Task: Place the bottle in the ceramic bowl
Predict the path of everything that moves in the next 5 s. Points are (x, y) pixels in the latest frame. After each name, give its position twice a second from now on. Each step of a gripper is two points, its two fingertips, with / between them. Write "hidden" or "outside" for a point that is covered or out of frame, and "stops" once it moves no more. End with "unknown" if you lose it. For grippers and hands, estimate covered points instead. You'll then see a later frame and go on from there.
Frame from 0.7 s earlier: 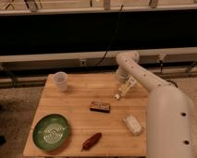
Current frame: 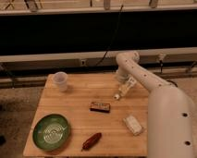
robot's right gripper: (123, 96)/(114, 83) (123, 96)/(114, 83) (123, 96)/(114, 83) (124, 96)/(114, 83) (124, 96)/(114, 83) (124, 96)/(114, 83) (124, 96)/(113, 83) (124, 96)/(114, 83) (130, 96)/(119, 84) (128, 94)/(121, 88) (125, 90)/(125, 89)

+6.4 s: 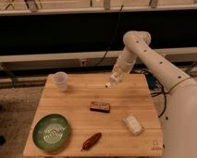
clear plastic bottle with white cap: (116, 76) (112, 77) (109, 79) (103, 82) (98, 85) (92, 89) (84, 96) (77, 105) (67, 114) (57, 122) (53, 127)
robot's right gripper: (118, 79)/(117, 79) (114, 80)/(113, 79) (109, 81)/(108, 80) (105, 83)/(104, 82) (101, 85)/(99, 84) (94, 89)/(93, 88) (84, 97)/(83, 97) (79, 104)/(78, 104) (68, 111)/(66, 111) (58, 120)/(57, 120) (53, 123)/(51, 123)

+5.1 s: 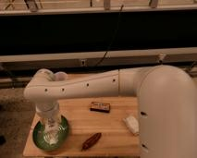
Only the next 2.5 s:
clear plastic bottle with white cap: (52, 128) (48, 128) (47, 128) stops
robot's right gripper: (53, 124)/(51, 124) (50, 125)/(48, 125) (47, 125)/(46, 125) (49, 125)/(42, 126) (56, 123)/(34, 127) (58, 122)/(31, 127)

